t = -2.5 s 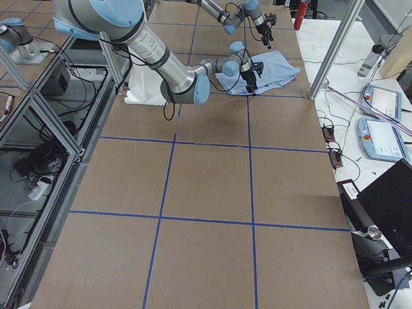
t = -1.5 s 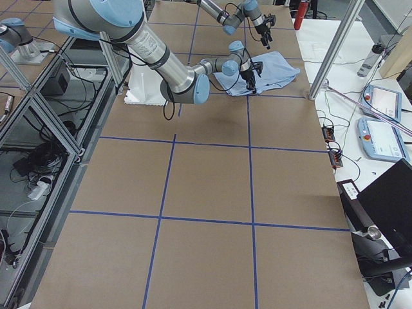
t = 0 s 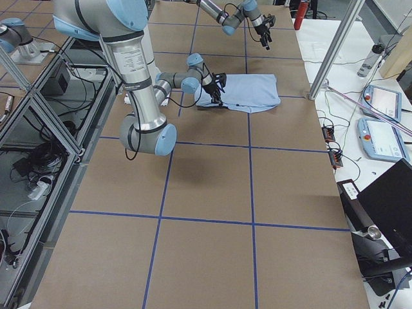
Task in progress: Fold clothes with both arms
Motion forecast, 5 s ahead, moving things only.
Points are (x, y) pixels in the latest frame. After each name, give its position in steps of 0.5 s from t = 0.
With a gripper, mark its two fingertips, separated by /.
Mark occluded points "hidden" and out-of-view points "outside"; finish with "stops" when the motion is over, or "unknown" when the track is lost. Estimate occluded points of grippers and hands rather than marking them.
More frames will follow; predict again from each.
robot's right gripper: (222, 105)/(222, 105) (219, 104)/(219, 107) (208, 94)/(209, 105) (196, 96)/(198, 105) (197, 100)/(199, 104) (196, 100)/(198, 104) (195, 99)/(197, 102) (194, 100)/(196, 102) (195, 101)/(195, 101) (198, 101)/(198, 101) (194, 110)/(194, 110)

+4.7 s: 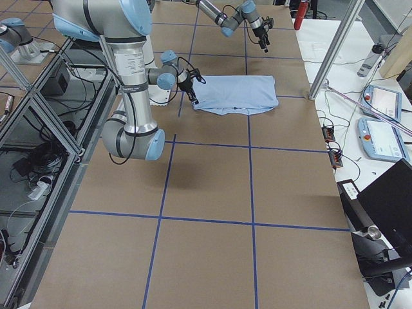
robot's right gripper: (197, 103)/(197, 103) (192, 111)/(192, 112) (191, 111)/(190, 113) (195, 102)/(194, 112) (198, 105)/(200, 113) (200, 107)/(201, 110) stops

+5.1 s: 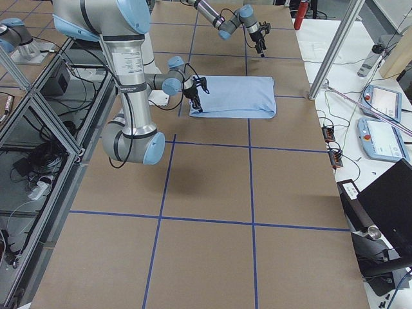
robot's left gripper: (265, 50)/(263, 57) (264, 51)/(262, 58) (265, 50)/(262, 57) (253, 53)/(251, 57) (220, 60)/(220, 61) (199, 70)/(201, 69) (193, 75)/(196, 74) (191, 77)/(194, 77) stops
robot's right gripper: (202, 111)/(202, 111) (200, 114)/(200, 115) (201, 105)/(200, 112) (204, 92)/(202, 105) (207, 92)/(202, 106) stops

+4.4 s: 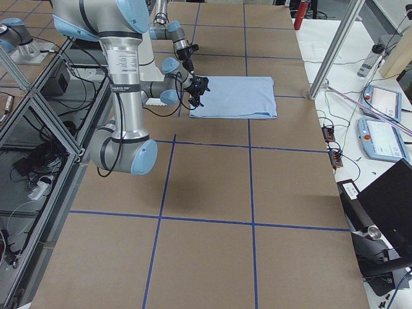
robot's right gripper: (209, 92)/(203, 106) (209, 92)/(203, 106) (209, 93)/(203, 107) (209, 93)/(203, 107) (206, 95)/(199, 108) (201, 98)/(193, 108) (201, 99)/(193, 108) stops

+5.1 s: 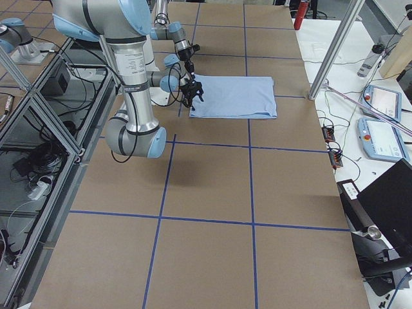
light blue shirt: (233, 97) (233, 97) (234, 97) (234, 96) (235, 96) (232, 94) (225, 91) (218, 87) (221, 89) (226, 92) (229, 93)
robot's left gripper: (194, 79)/(194, 79) (194, 79)/(194, 79) (194, 79)/(194, 79) (194, 79)/(194, 79) (194, 79)/(194, 79) (192, 72)/(192, 72) (187, 52)/(187, 52) (194, 45)/(194, 45) (213, 55)/(213, 55) (221, 61)/(221, 62) (234, 67)/(234, 68)
robot's right gripper: (202, 102)/(195, 110) (202, 103)/(195, 111) (203, 104)/(195, 111) (203, 104)/(199, 108) (202, 105)/(201, 105) (202, 95)/(202, 96) (195, 79)/(194, 80) (194, 78)/(193, 78) (207, 86)/(207, 86) (226, 91)/(226, 92) (237, 95)/(237, 95)

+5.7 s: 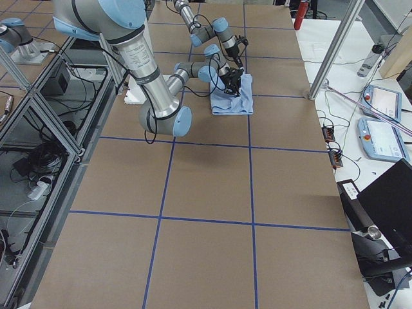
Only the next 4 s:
robot's left gripper: (242, 72)/(243, 72) (243, 71)/(243, 72) (238, 67)/(240, 70) (237, 63)/(238, 67) (237, 63)/(238, 67) (237, 63)/(238, 67) (237, 63)/(238, 67) (236, 64)/(238, 68) (237, 70)/(239, 75)
robot's right gripper: (239, 96)/(239, 97) (242, 98)/(241, 99) (242, 91)/(238, 98) (229, 85)/(226, 95) (228, 91)/(227, 100) (240, 97)/(239, 104) (263, 103)/(263, 110) (266, 94)/(267, 103) (264, 90)/(265, 100)

